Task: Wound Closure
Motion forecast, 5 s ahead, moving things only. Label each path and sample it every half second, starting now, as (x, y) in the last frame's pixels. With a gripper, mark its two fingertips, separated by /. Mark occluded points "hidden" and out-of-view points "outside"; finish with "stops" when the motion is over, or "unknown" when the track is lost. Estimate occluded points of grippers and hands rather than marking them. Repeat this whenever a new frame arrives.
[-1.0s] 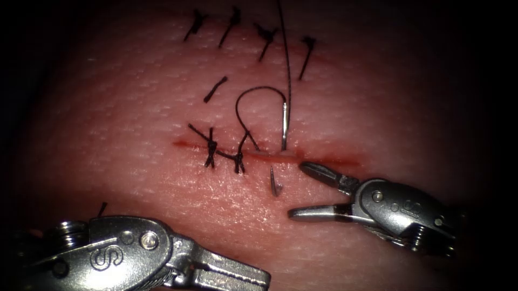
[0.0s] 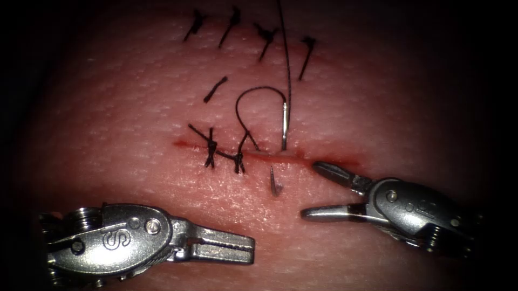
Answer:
curved suture needle: (280, 150) (280, 150) (280, 150) (280, 150) (280, 150) (281, 151) (283, 158) (283, 160) (265, 168) (205, 176) (142, 178)
black suture thread: (270, 89) (270, 89) (270, 89) (270, 89) (270, 89) (270, 89) (270, 95) (273, 103) (279, 105) (284, 99) (286, 93)
left gripper: (255, 243)/(253, 259) (234, 206)/(230, 267) (238, 178)/(234, 245) (263, 163)/(260, 225) (286, 171)/(284, 221) (300, 171)/(297, 219) (304, 179)/(302, 208) (307, 184)/(305, 198) (292, 187)/(289, 199) (245, 213)/(230, 237) (195, 244)/(168, 285)
right gripper: (312, 166)/(301, 214) (329, 166)/(319, 214) (332, 169)/(321, 216) (331, 171)/(321, 218) (332, 171)/(321, 219) (331, 172)/(321, 220) (331, 174)/(321, 221) (330, 176)/(320, 222) (327, 178)/(317, 225) (315, 183)/(305, 229) (299, 188)/(290, 233)

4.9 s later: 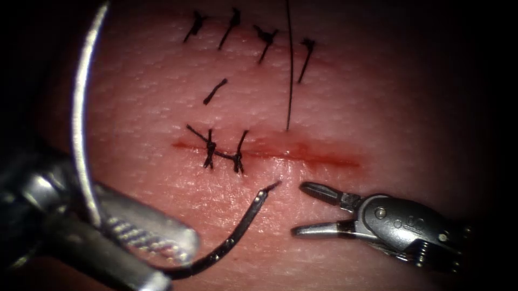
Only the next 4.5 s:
curved suture needle: (142, 178) hidden hidden hidden hidden hidden (134, 149) (138, 153) (144, 161) (149, 167)
black suture thread: (287, 94) (278, 90) (269, 86) (267, 84) (272, 83) (262, 77) (252, 71) stops
left gripper: (195, 244)/(168, 285) outside outside outside outside outside (167, 174)/(172, 196) (171, 179)/(176, 201) (177, 188)/(182, 209) (182, 195)/(187, 216)
right gripper: (300, 187)/(291, 232) (292, 192)/(284, 237) (285, 198)/(277, 241) (280, 202)/(273, 245) (282, 203)/(275, 245) (287, 198)/(281, 240) (292, 193)/(286, 235) (285, 186)/(279, 220) (269, 177)/(265, 198) (256, 171)/(253, 179)

